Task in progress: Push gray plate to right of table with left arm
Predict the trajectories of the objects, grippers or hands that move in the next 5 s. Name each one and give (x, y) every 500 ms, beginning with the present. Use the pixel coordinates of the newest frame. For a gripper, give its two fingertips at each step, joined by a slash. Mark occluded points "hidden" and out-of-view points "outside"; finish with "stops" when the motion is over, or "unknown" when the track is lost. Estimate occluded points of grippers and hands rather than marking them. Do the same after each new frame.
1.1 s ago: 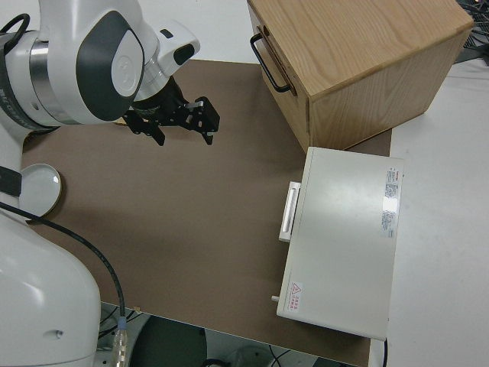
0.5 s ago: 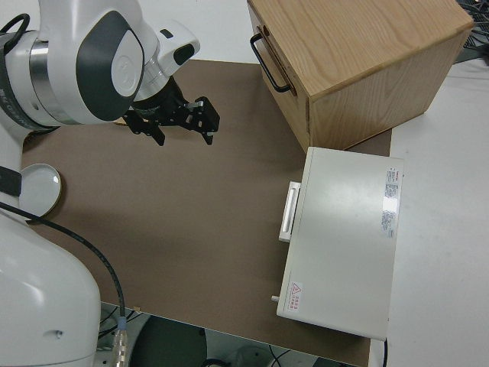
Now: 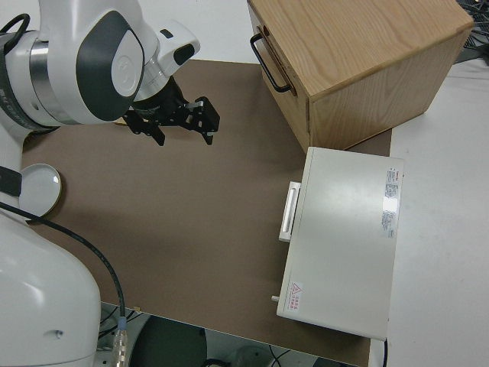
gray plate: (34, 193) (34, 193) (34, 193) (34, 193) (34, 193) (34, 193) (34, 193) (36, 191) (38, 190) (42, 188) (70, 191)
left gripper: outside outside outside outside (15, 187)/(4, 198) (14, 189)/(7, 197) (13, 192)/(10, 196) (15, 191)/(12, 194) (17, 190)/(15, 193) (21, 188)/(19, 191) (48, 191)/(46, 195)

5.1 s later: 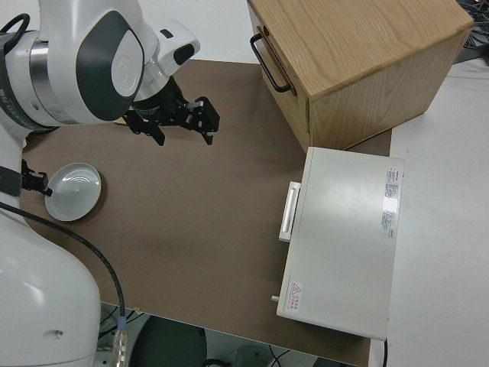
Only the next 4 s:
gray plate: (73, 192) (108, 198) (135, 203) (151, 207) stops
left gripper: (52, 192)/(50, 195) (84, 199)/(82, 202) (111, 204)/(109, 208) (127, 207)/(123, 211) (103, 188)/(88, 192) (80, 169)/(54, 174) outside outside outside

